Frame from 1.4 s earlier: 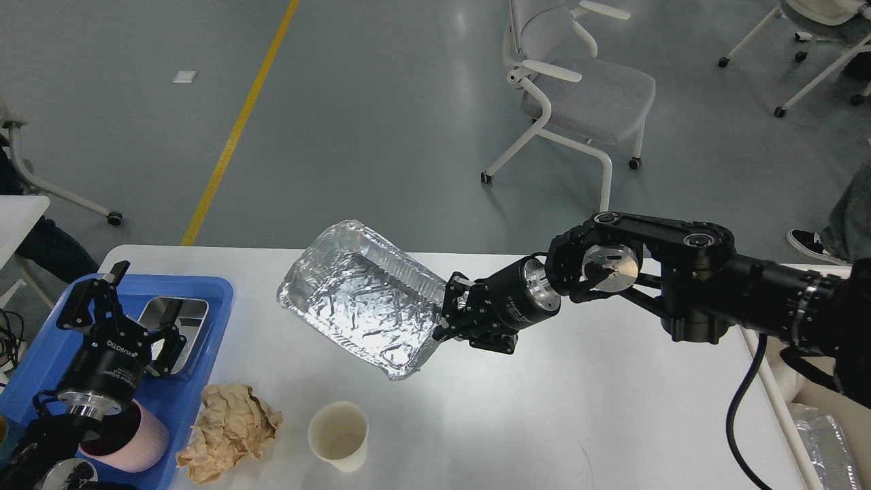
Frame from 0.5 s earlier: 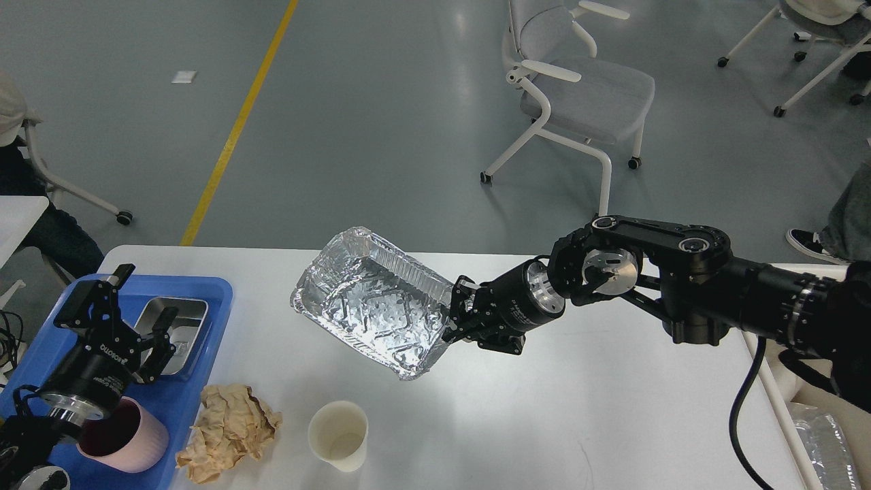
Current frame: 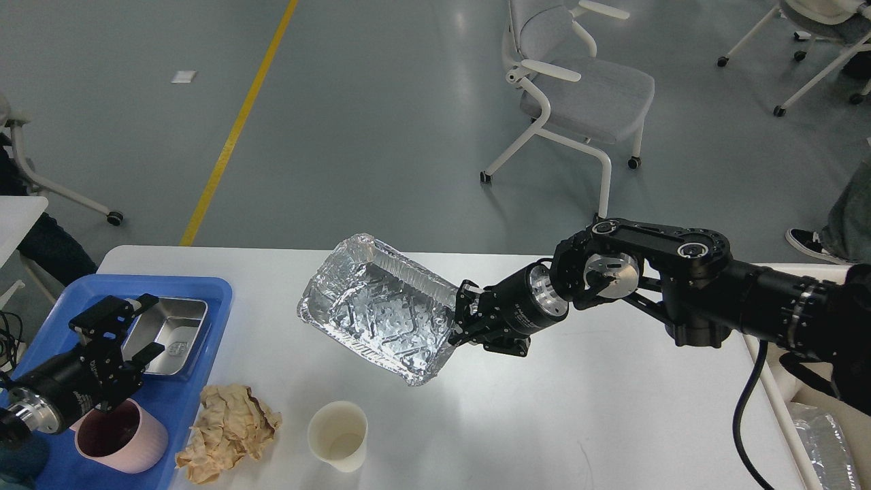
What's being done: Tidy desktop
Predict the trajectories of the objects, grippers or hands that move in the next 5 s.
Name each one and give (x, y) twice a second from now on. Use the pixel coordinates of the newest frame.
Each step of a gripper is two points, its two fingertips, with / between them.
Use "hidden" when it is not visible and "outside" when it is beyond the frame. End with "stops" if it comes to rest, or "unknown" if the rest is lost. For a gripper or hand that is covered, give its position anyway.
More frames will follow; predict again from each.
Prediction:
aluminium foil tray: (380, 308) (384, 308) (388, 309) (389, 309) (376, 319) (377, 333) (376, 329) (376, 327) (369, 326) stops
white paper cup: (339, 436) (339, 436) (339, 436) (339, 436) (339, 436) (339, 436) (339, 436) (339, 436) (356, 442) (374, 449) (371, 386)
robot's left gripper: (159, 296)/(165, 340) (149, 283)/(127, 321) (138, 313)/(96, 334) (149, 334)/(107, 352) (259, 365)/(221, 357) (271, 403)/(238, 389) (311, 409)/(279, 395) (322, 422)/(319, 420) (334, 447)/(334, 447) (371, 448)/(371, 448) (369, 359)/(369, 359)
robot's right gripper: (448, 341)/(448, 341) (451, 344)/(451, 344) (456, 339)/(456, 339) (454, 340)/(454, 340) (442, 349)/(442, 349) (449, 359)/(449, 359) (447, 355)/(447, 355) (448, 354)/(448, 354) (448, 353)/(448, 353) (436, 358)/(436, 358) (437, 360)/(437, 360)

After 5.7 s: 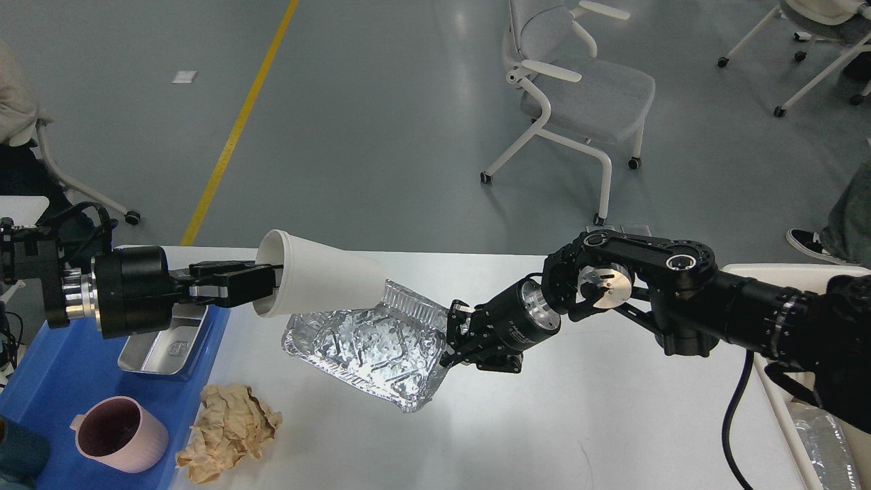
white paper cup: (317, 276) (330, 292) (358, 313) (373, 324) (385, 338) (397, 351) (401, 359) stops
robot's left gripper: (313, 264)/(313, 264) (303, 276)/(303, 276) (373, 314)/(373, 314) (376, 312)/(343, 303) (404, 301)/(370, 293) (394, 263)/(360, 262) (238, 257)/(201, 261) (123, 298)/(76, 313) (129, 335)/(80, 353) (219, 374)/(171, 382) (261, 403)/(214, 402)

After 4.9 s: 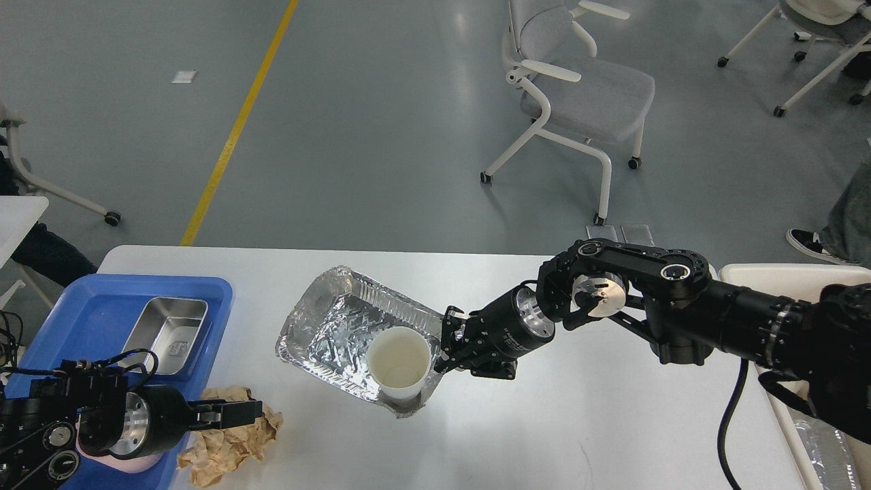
aluminium foil tray: (362, 340) (366, 338) (370, 341) (370, 342) (371, 343) (370, 343) (368, 343) (369, 342) (371, 342) (388, 322) (497, 247)
white paper cup: (399, 362) (401, 361) (405, 364) (406, 365) (407, 366) (405, 365) (403, 365) (400, 362) (402, 361) (416, 343) (522, 271)
crumpled brown paper: (230, 436) (243, 442) (243, 444) (227, 419) (202, 273) (216, 209) (333, 285) (340, 312) (361, 332) (373, 311) (488, 232)
robot's left gripper: (260, 402)/(213, 402) (255, 416)/(232, 414) (238, 417)/(238, 417) (228, 407)/(228, 407) (187, 231)/(187, 231) (202, 182)/(202, 182) (324, 258)/(324, 258) (349, 297)/(307, 288) (348, 254)/(307, 252) (241, 189)/(236, 237) (192, 230)/(223, 283)
robot's right gripper: (434, 369)/(434, 369) (435, 367)/(435, 367) (439, 370)/(439, 370) (440, 371)/(440, 371) (441, 371)/(441, 371) (440, 371)/(440, 371) (438, 370)/(438, 370) (439, 368)/(439, 368) (440, 368)/(440, 368) (449, 356)/(449, 356) (536, 296)/(536, 296)

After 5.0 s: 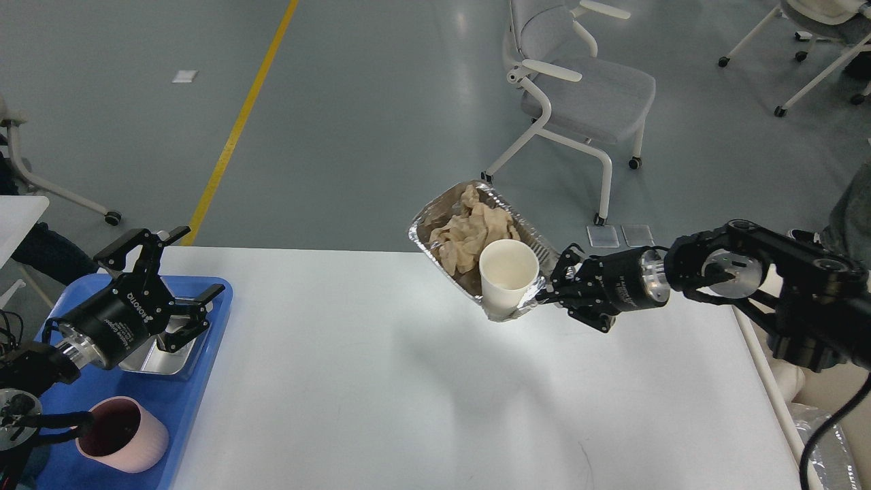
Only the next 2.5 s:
aluminium foil tray: (482, 249) (673, 225) (830, 267) (836, 361) (823, 403) (810, 423)
white paper cup: (508, 274) (683, 247) (820, 278) (813, 351) (824, 436) (827, 485)
crumpled brown paper: (472, 234) (667, 207) (833, 252) (853, 356) (831, 408) (811, 434)
robot's left gripper: (193, 227)/(222, 280) (167, 231)/(216, 274) (175, 227)/(227, 265) stops
robot's right gripper: (525, 301)/(525, 301) (676, 264)/(676, 264) (854, 316)/(854, 316) outside/(867, 399) outside/(863, 355) (856, 180)/(799, 220)

